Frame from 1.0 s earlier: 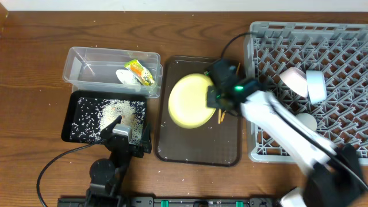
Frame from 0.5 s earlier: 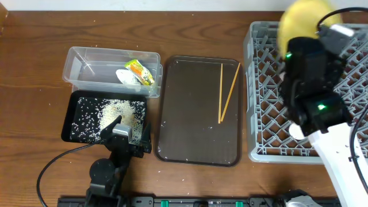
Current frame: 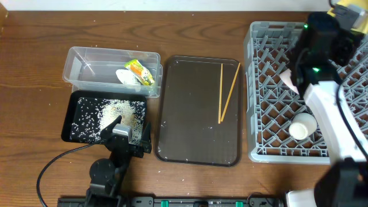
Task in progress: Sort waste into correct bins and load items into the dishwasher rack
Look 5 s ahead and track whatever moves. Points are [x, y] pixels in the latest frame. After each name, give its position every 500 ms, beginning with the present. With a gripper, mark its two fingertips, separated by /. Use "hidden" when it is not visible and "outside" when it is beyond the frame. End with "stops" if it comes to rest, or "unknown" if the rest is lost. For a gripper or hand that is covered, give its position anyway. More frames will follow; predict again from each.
yellow plate: [352, 16] [309, 33] [296, 41] stops
wooden chopstick: [221, 93] [221, 93] [221, 93] [221, 93] [219, 92] [223, 83] [263, 67] [261, 82] [260, 88] stops
wooden chopstick: [231, 92] [231, 92] [231, 92] [231, 92] [231, 92] [231, 92] [231, 92] [231, 92] [230, 92] [236, 75] [249, 58]
robot's right gripper: [360, 33]/[360, 33] [319, 30]/[321, 30] [265, 39]/[282, 34] [215, 92]/[228, 91] [216, 98]/[219, 99] [218, 81]/[218, 81] [260, 78]/[262, 78] [226, 87]/[236, 85] [223, 103]/[230, 104] [224, 100]/[224, 100] [267, 69]/[267, 69]

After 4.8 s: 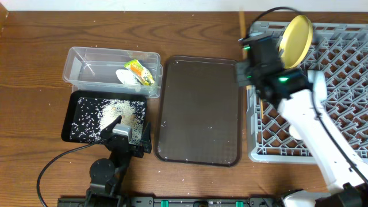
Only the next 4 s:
wooden chopstick: [245, 50] [256, 71] [261, 80] stops
robot's right gripper: [247, 66]/[247, 66] [255, 81]/[268, 81] [241, 94]/[274, 81] [266, 146]/[300, 129] [282, 132]/[320, 126] [264, 130]/[295, 126] [262, 121]/[293, 115] stops

